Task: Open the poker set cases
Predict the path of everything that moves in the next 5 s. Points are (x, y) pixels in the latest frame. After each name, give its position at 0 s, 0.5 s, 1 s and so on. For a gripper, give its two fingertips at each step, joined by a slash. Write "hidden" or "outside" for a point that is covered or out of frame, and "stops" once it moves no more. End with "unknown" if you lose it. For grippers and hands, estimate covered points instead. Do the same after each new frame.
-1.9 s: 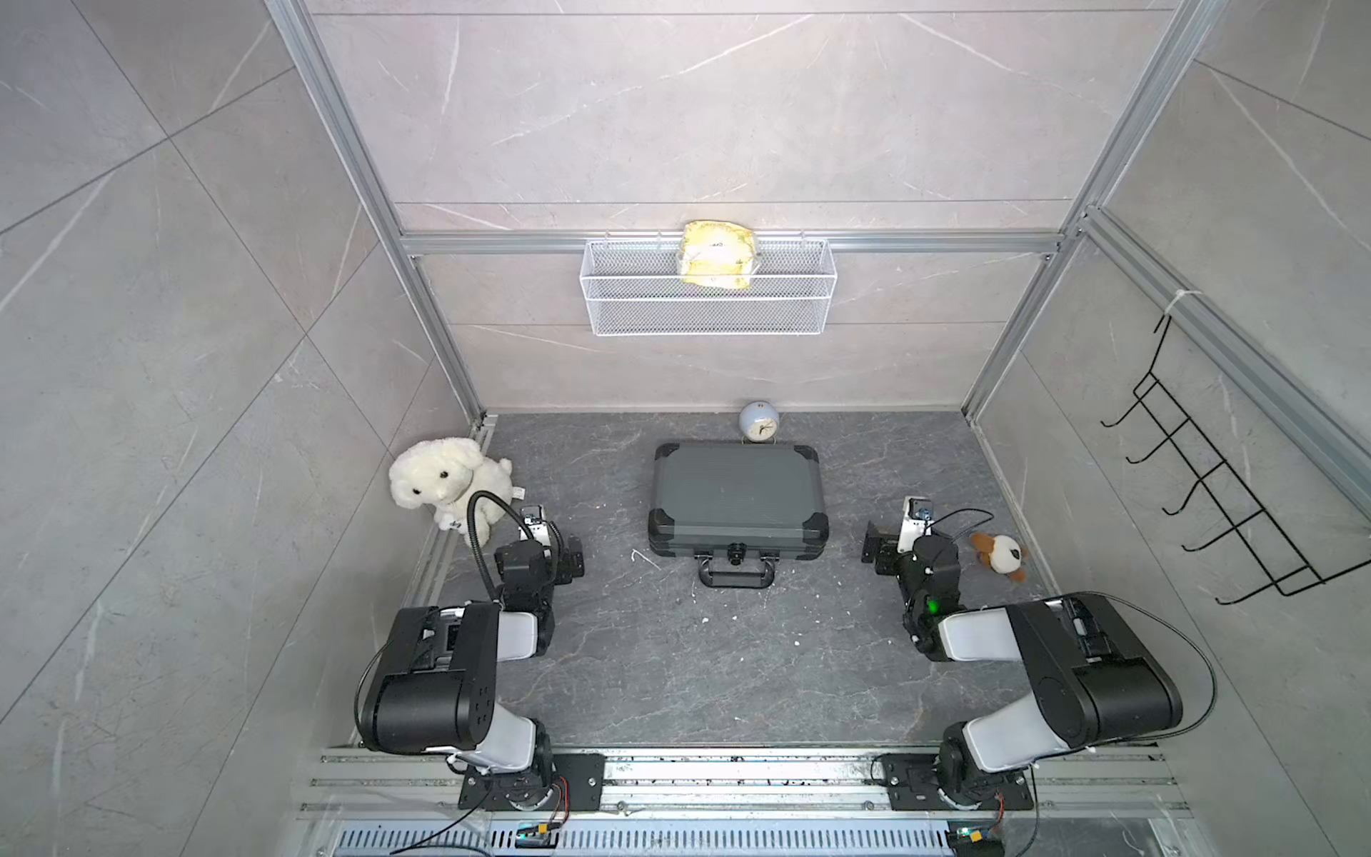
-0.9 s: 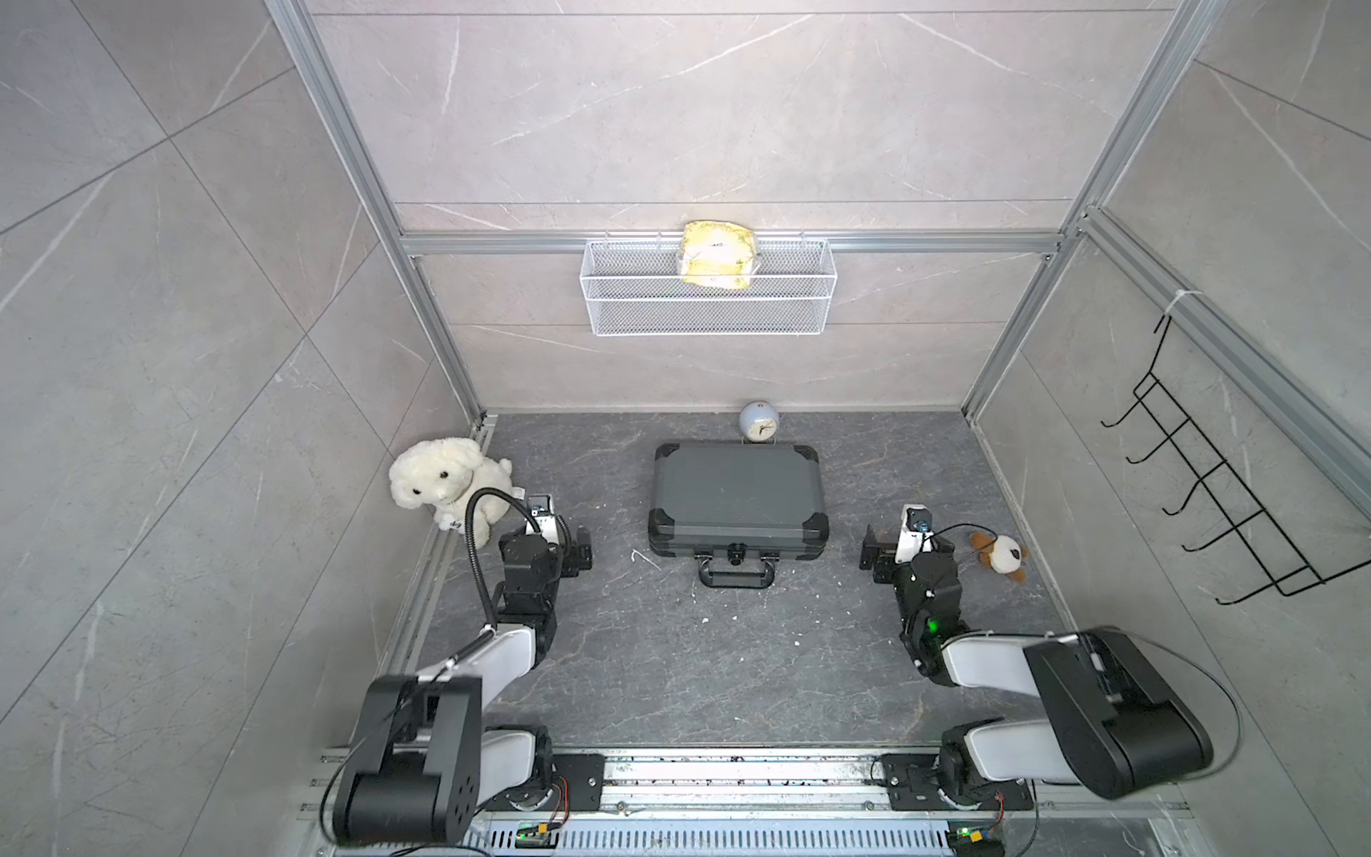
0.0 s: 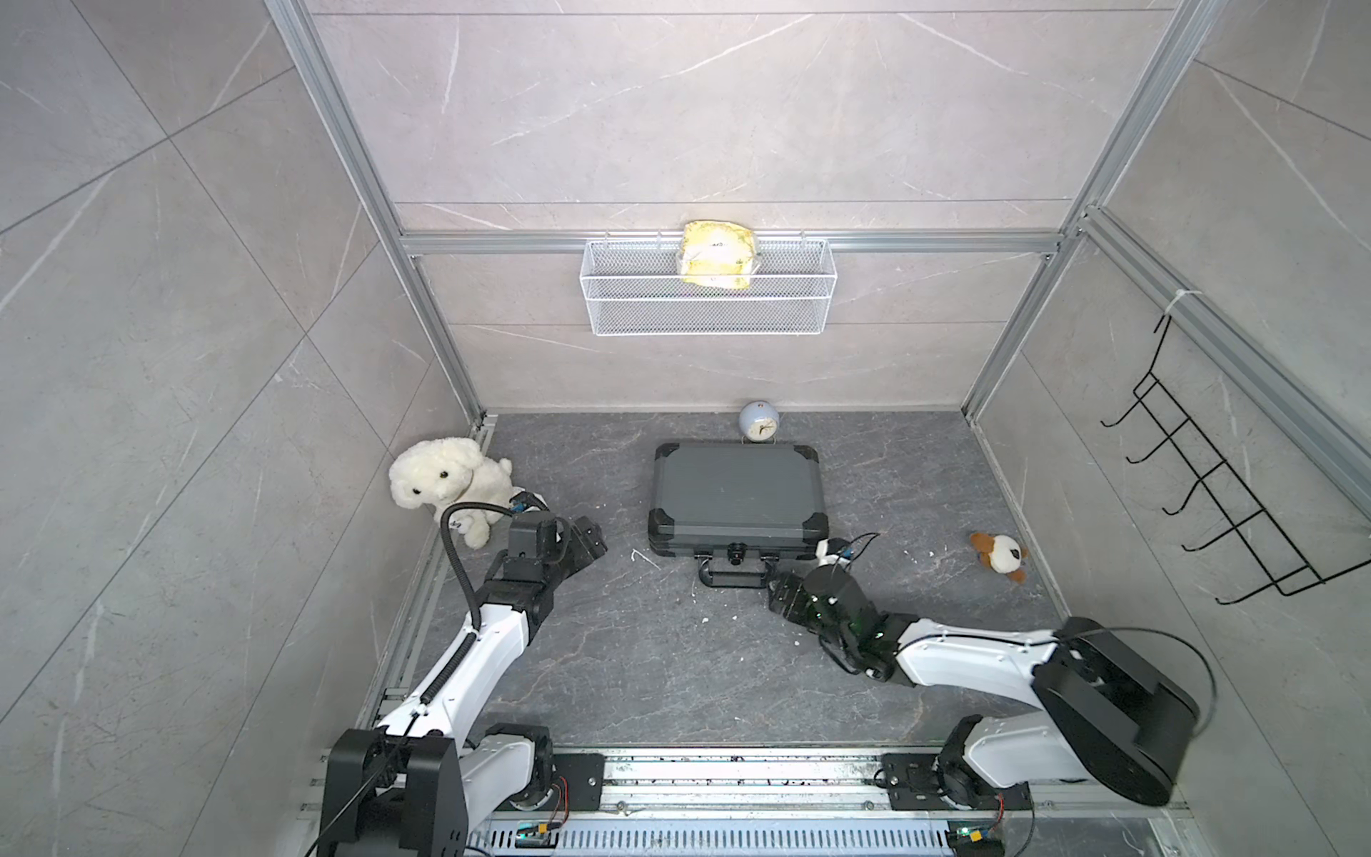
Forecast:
dark grey poker case: (737, 503) (737, 503) (737, 503) (737, 503) (739, 505) (760, 506) (789, 512) stops
robot's left gripper: (557, 551)/(595, 527) (593, 523)/(623, 501) (620, 435)/(652, 418) (662, 426)/(687, 413) (673, 447)/(692, 436) (672, 475)/(695, 467) (709, 521)/(741, 521) (714, 459)/(745, 462) (730, 486)/(758, 486) stops
robot's right gripper: (771, 580)/(809, 595) (702, 584)/(729, 598) (785, 547)/(817, 570) (759, 566)/(795, 580) (776, 541)/(809, 558) (798, 513)/(826, 533) (836, 495)/(866, 520) (853, 552)/(883, 585) (843, 546)/(859, 583) (853, 535)/(858, 566) (847, 544)/(851, 580)

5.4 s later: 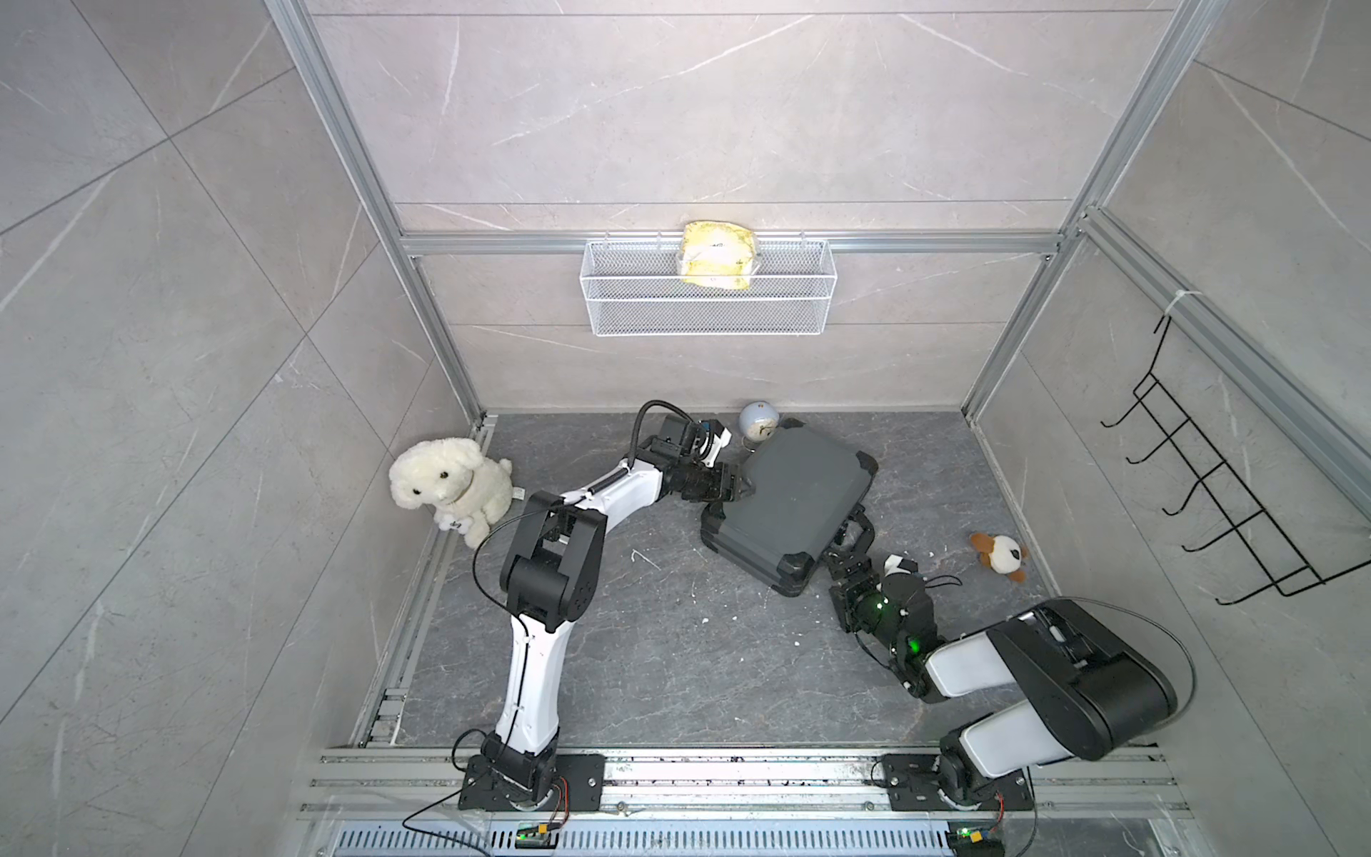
robot's right gripper: (825, 552)/(832, 589) (835, 540)/(839, 574) (852, 494)/(855, 522) (852, 514)/(857, 546) (844, 500)/(853, 527) (848, 505)/(853, 522) (845, 518)/(849, 530) (845, 521)/(852, 532) (847, 537)/(854, 550) stops

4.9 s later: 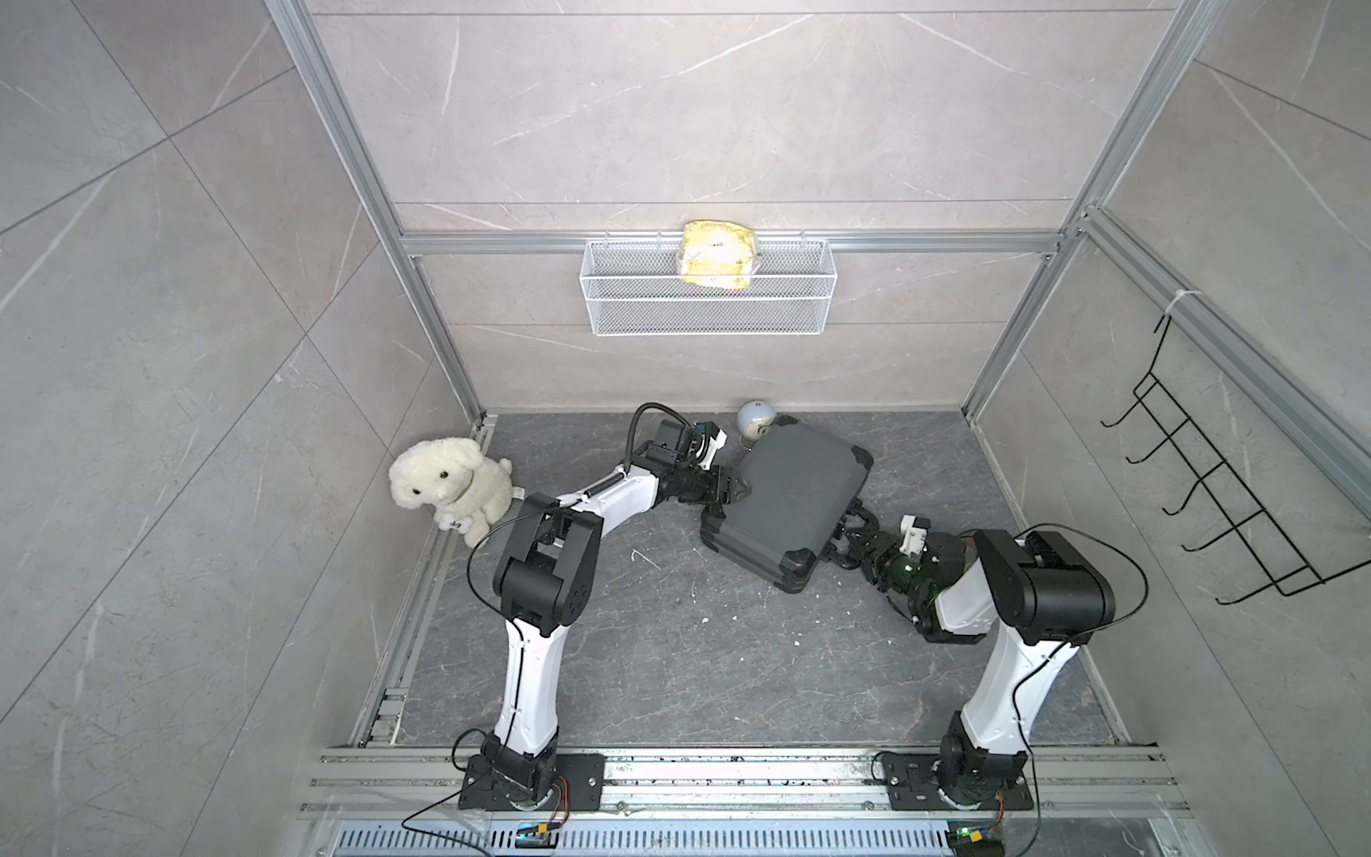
dark grey poker case: (786, 503) (786, 503) (788, 503) (785, 496) (770, 478) (754, 470) (735, 483) (717, 497) stops
small round blue clock: (756, 420) (756, 420) (756, 420) (750, 417) (738, 410) stops
robot's left gripper: (728, 490)/(753, 489) (728, 490)/(753, 489) (729, 491)/(753, 491) (723, 492)/(747, 491) (710, 482)/(735, 481) (712, 480)/(737, 479) (703, 499)/(729, 496) (662, 530)/(691, 523) (662, 532)/(691, 524) (655, 519)/(685, 510) (648, 491)/(681, 475)
robot's right gripper: (848, 533)/(851, 545) (849, 538)/(851, 545) (851, 533)/(852, 540) (851, 511)/(855, 517) (823, 459)/(827, 466) (803, 442)/(808, 449) (764, 439)/(771, 444) (712, 445)/(720, 448) (707, 445)/(717, 449) (682, 457)/(707, 461) (718, 443)/(746, 451)

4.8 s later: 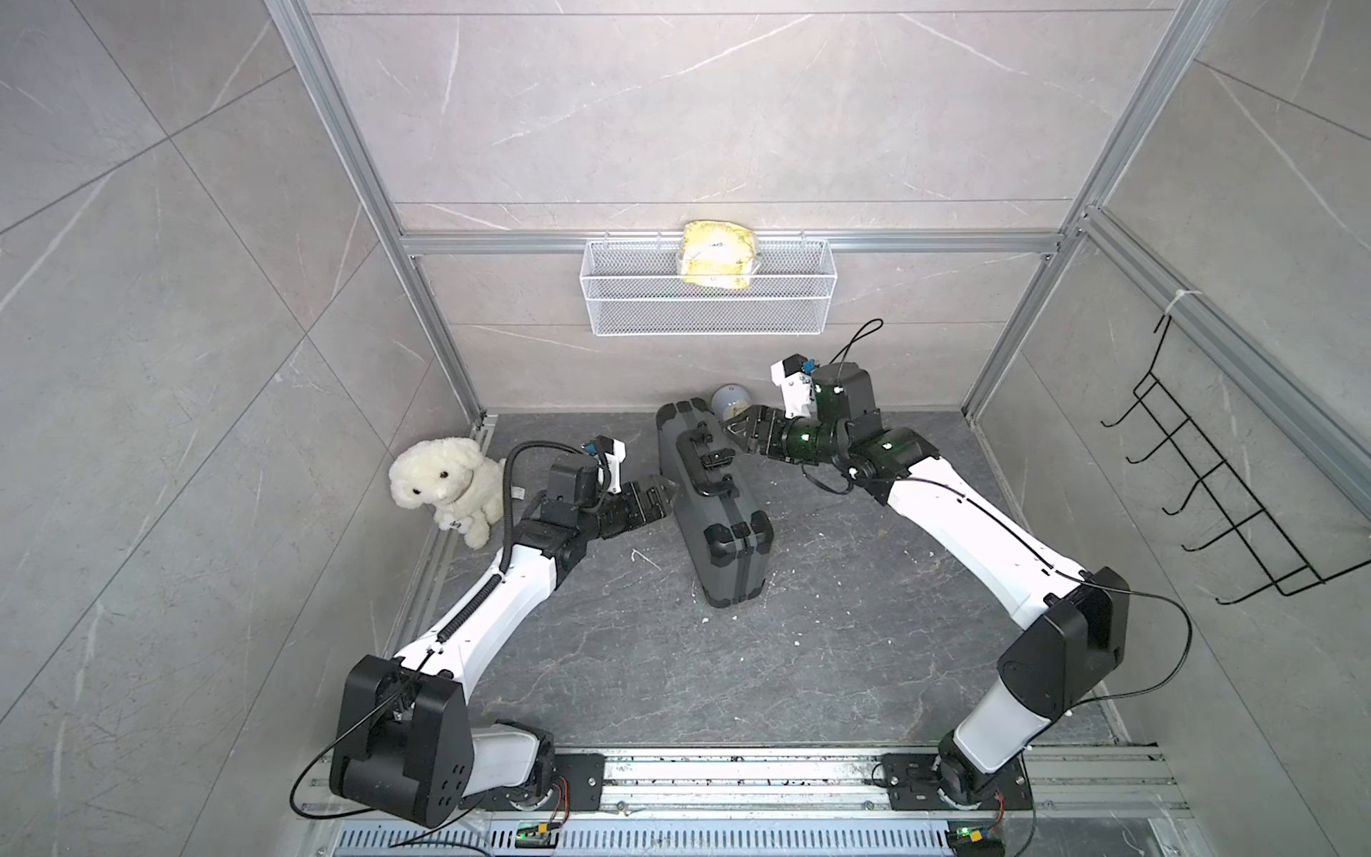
robot's left gripper: (644, 505)/(680, 491) (651, 475)/(683, 459) (657, 463)/(683, 451) (674, 459)/(696, 450) (674, 447)/(692, 439) (675, 443)/(694, 435) (675, 441)/(693, 433) (679, 440)/(697, 432) (675, 453)/(703, 439) (630, 468)/(656, 448) (638, 495)/(660, 476)
robot's right gripper: (722, 428)/(751, 436) (710, 449)/(737, 458) (715, 445)/(731, 452) (727, 450)/(729, 451) (729, 448)/(730, 448) (725, 445)/(726, 446) (719, 443)/(723, 445) (683, 428)/(703, 434) (716, 426)/(737, 434) (675, 432)/(701, 431) (672, 454)/(702, 445)

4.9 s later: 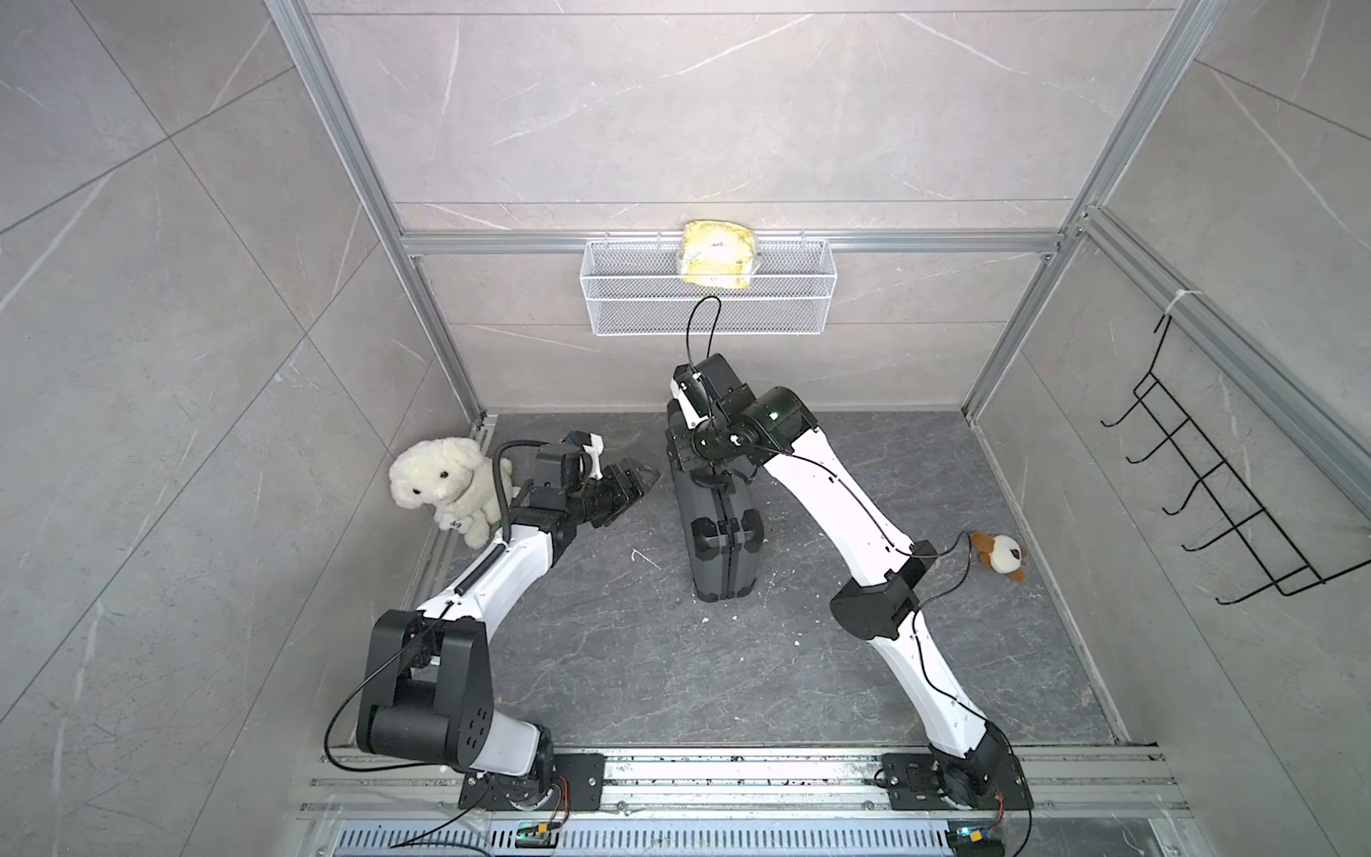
dark grey poker case: (713, 495) (713, 495) (713, 495) (719, 495) (722, 493) (722, 493) (730, 493) (730, 503) (741, 512) (748, 518) (752, 525)
robot's left gripper: (635, 493)/(658, 474) (652, 500)/(675, 482) (654, 495)/(677, 478) (655, 492)/(678, 475) (655, 486)/(678, 469) (660, 470)/(682, 452) (682, 452)/(706, 435) (732, 459)/(758, 447) (719, 483)/(744, 472) (717, 492)/(742, 480) (709, 497)/(735, 485)
robot's right gripper: (670, 453)/(700, 444) (680, 457)/(706, 448) (689, 450)/(703, 445) (686, 451)/(723, 440) (750, 435)/(798, 440) (753, 497)/(785, 511) (752, 507)/(782, 520) (762, 551)/(796, 566) (757, 561)/(790, 580) (770, 552)/(801, 570) (788, 549)/(818, 569)

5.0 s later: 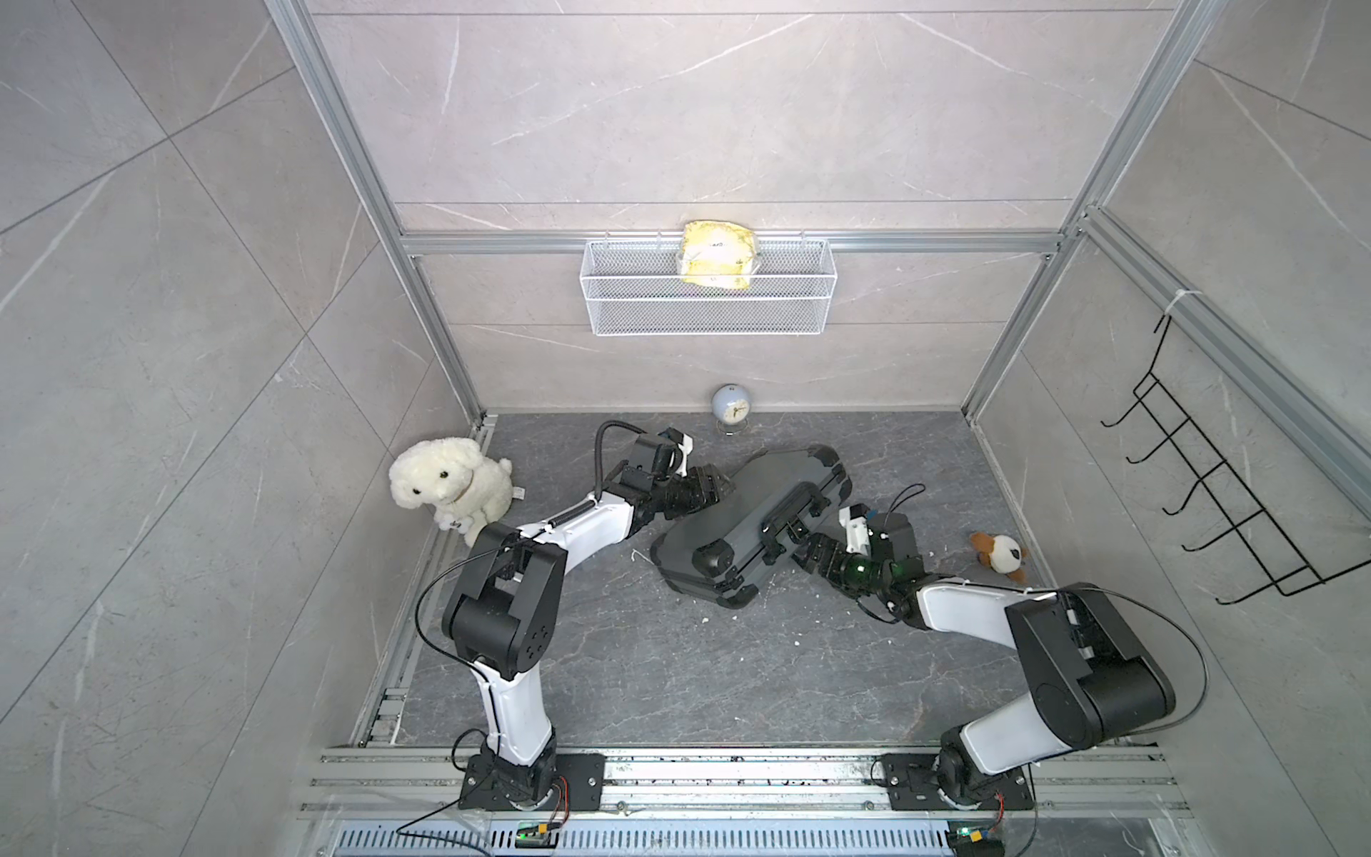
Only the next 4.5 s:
robot's left gripper: (709, 497)/(735, 485) (709, 497)/(735, 485) (715, 493)/(739, 482) (721, 491)/(745, 481) (721, 491)/(747, 482) (648, 551)/(683, 532) (639, 575)/(669, 550) (654, 570)/(684, 546) (651, 575)/(681, 551) (696, 590)/(729, 571)
robot's right gripper: (788, 549)/(818, 569) (793, 550)/(808, 566) (803, 553)/(817, 570) (809, 562)/(820, 580) (811, 569)/(822, 587) (776, 585)/(798, 597) (767, 583)/(791, 592) (797, 589)/(836, 597) (826, 544)/(873, 558) (790, 431)/(826, 448)

